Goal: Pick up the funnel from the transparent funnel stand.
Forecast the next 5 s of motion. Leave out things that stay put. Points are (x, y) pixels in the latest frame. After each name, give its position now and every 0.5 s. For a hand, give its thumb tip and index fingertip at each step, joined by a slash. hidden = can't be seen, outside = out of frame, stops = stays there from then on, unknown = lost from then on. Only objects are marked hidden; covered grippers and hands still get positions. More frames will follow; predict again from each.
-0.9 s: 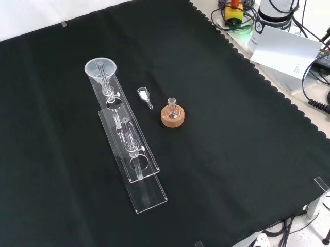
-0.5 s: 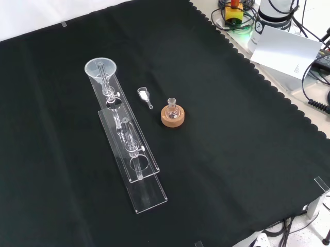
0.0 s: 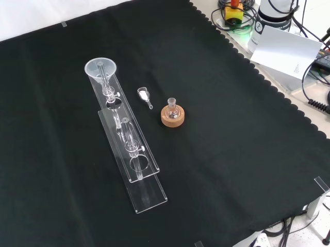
white five-fingered robot hand: outside outside outside outside (119, 25)/(73, 15) (121, 45)/(71, 39) (126, 56)/(76, 53) (132, 66)/(81, 66) (131, 71)/(80, 69) (127, 73)/(76, 71) (125, 73)/(74, 71)

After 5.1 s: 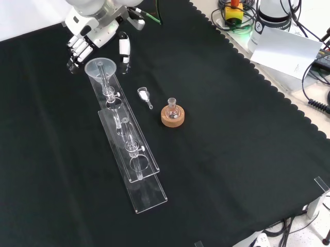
translucent plastic funnel: (102, 73) (102, 73) (102, 73) (102, 73) (102, 72) (102, 72) (102, 72) (101, 72) (101, 68) (101, 62) (101, 57)
white five-fingered robot hand: (124, 73)/(73, 72) (124, 74)/(74, 74) (124, 75)/(75, 76) (123, 76)/(76, 78) (121, 75)/(77, 76) (121, 73)/(79, 75) (121, 74)/(77, 76) (123, 75)/(74, 77) (121, 72)/(74, 73) (120, 68)/(74, 68) (118, 64)/(74, 62)

